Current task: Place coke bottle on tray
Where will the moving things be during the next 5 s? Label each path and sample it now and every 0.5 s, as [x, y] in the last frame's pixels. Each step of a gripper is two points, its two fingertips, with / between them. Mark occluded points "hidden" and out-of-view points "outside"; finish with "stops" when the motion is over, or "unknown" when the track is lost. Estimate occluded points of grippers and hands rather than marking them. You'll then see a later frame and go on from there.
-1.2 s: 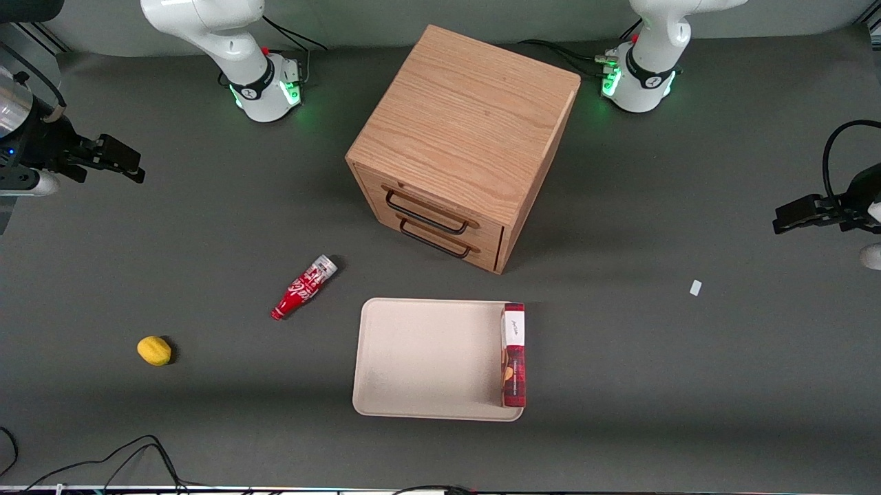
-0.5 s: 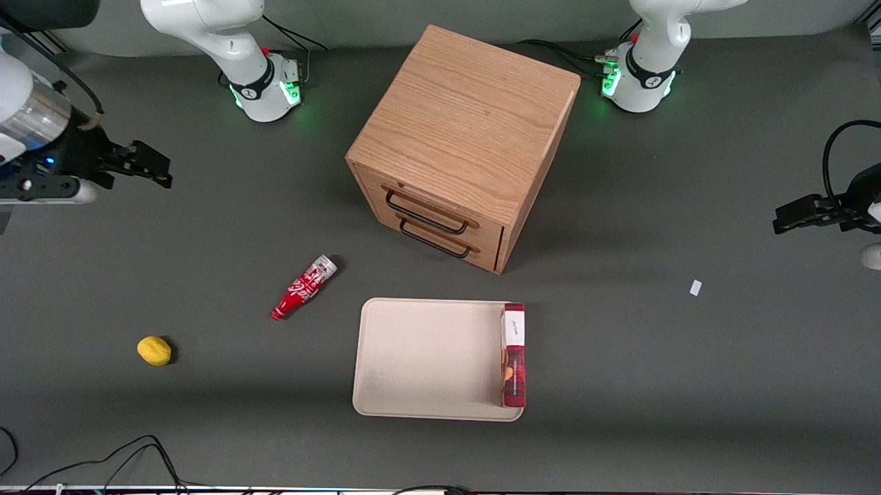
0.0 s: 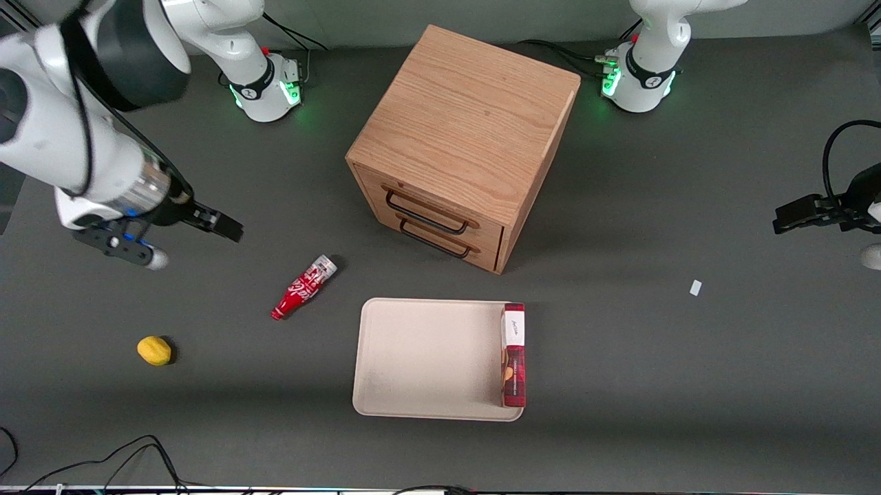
red coke bottle: [306, 286] [306, 286] [306, 286] [306, 286] [306, 288] [302, 291] [282, 292] [263, 303] [293, 331] [343, 350] [379, 358]
gripper: [195, 220]/[237, 236] [254, 255]/[285, 281] [289, 272]/[313, 298] [300, 275]/[323, 299] [305, 280]/[321, 296] [304, 281]/[318, 295] [281, 284]/[297, 299] [254, 291]/[278, 301] [279, 326]/[307, 327] [350, 346]/[374, 345] [370, 353]/[392, 351]

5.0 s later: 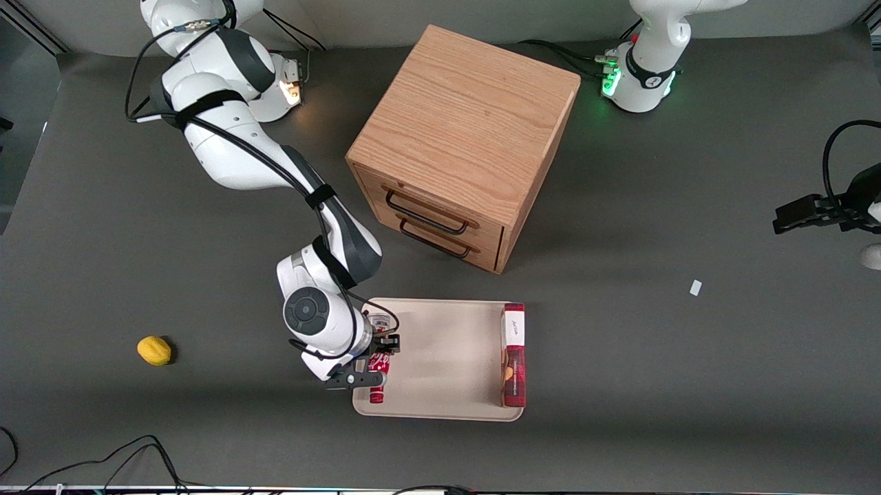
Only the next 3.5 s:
gripper: [370, 353]/[392, 351] [370, 358]/[393, 357] [367, 361]/[397, 359] [353, 371]/[391, 369] [296, 370]/[339, 365] [218, 308]/[263, 302] [150, 205]/[196, 204] [121, 171]/[169, 170]

